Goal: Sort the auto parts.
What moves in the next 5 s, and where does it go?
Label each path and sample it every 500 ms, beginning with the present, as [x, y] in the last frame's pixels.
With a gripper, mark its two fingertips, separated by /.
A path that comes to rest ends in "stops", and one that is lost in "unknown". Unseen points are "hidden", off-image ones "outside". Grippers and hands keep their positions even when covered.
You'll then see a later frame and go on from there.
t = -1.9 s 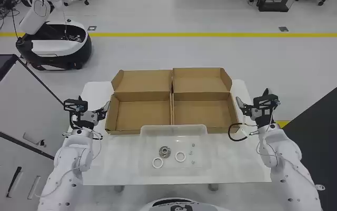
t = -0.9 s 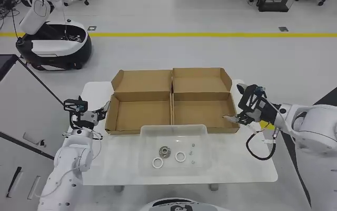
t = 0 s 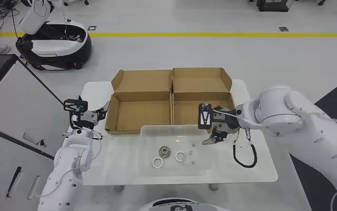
robot's right gripper: [204, 145]/[204, 109] [208, 151]/[202, 116] [204, 154]/[194, 119] [201, 155]/[191, 122] [198, 158]/[189, 126] [197, 162]/[189, 131] [196, 164]/[189, 133] [196, 164]/[188, 133] [196, 166]/[189, 134] [195, 166]/[189, 139] [194, 161]/[191, 148]

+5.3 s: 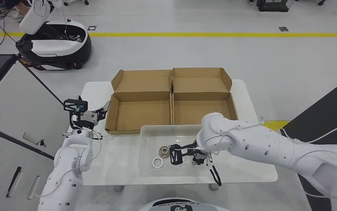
small silver bolt: [193, 162] hidden hidden [193, 165] [193, 165] [193, 165] [192, 164] [192, 164] [192, 157] [192, 147] [172, 143]
robot's right gripper: [195, 163]/[193, 151] [195, 166]/[193, 153] [193, 167]/[191, 153] [194, 165]/[192, 153] [193, 166]/[192, 153] [193, 165]/[192, 154] [194, 164]/[193, 156] [193, 160]/[193, 160] [190, 155]/[190, 155] [192, 143]/[192, 143] [173, 140]/[173, 139]

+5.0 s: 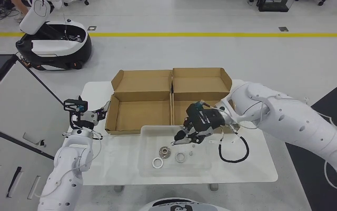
small silver bolt: [172, 143] [172, 142] [174, 130] [189, 100] [220, 85] [239, 81] [256, 80] [254, 67] [234, 74] [240, 68] [245, 70]
robot's right gripper: [173, 140]/[173, 139] [173, 139]/[173, 139] [172, 128]/[172, 127] [187, 94]/[187, 93] [215, 80]/[214, 79] [219, 82]/[218, 81] [245, 77]/[244, 77] [243, 66]/[242, 65] [226, 72]/[225, 72] [231, 66]/[231, 66] [234, 71]/[233, 71]

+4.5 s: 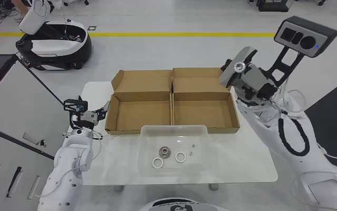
small silver bolt: [240, 68] [245, 70] [251, 73] [236, 73] [212, 74] [202, 76] [194, 77] [198, 88] [208, 100] [215, 106] [216, 111]
robot's right gripper: [231, 66]/[231, 66] [234, 71]/[233, 71] [240, 71]/[239, 71] [240, 71]/[239, 71] [209, 73]/[209, 73] [204, 74]/[204, 73] [190, 73]/[190, 73] [199, 87]/[199, 87] [209, 99]/[209, 99] [216, 103]/[216, 103] [219, 112]/[219, 111]

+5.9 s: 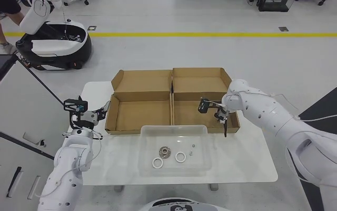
robot's right gripper: [219, 118]/[219, 118] [217, 121]/[220, 112] [211, 113]/[219, 88] [207, 119]/[212, 89] [200, 145]/[198, 110] [199, 157]/[193, 123] [195, 163]/[191, 131] [193, 158]/[191, 138] [193, 157]/[191, 140] [194, 164]/[191, 133] [192, 164]/[190, 133]

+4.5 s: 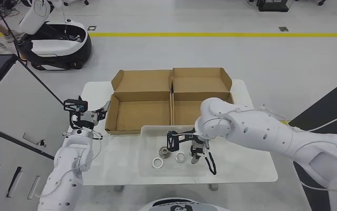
small silver bolt: hidden hidden hidden hidden hidden hidden hidden hidden [189, 154] [182, 151] [175, 148]
robot's right gripper: [194, 164]/[191, 133] [192, 164]/[190, 133] [194, 163]/[193, 134] [193, 159]/[192, 143] [192, 160]/[192, 144] [192, 159]/[192, 145] [192, 159]/[192, 146] [191, 158]/[191, 147] [190, 151]/[190, 150] [185, 143]/[185, 143] [183, 145]/[183, 145]

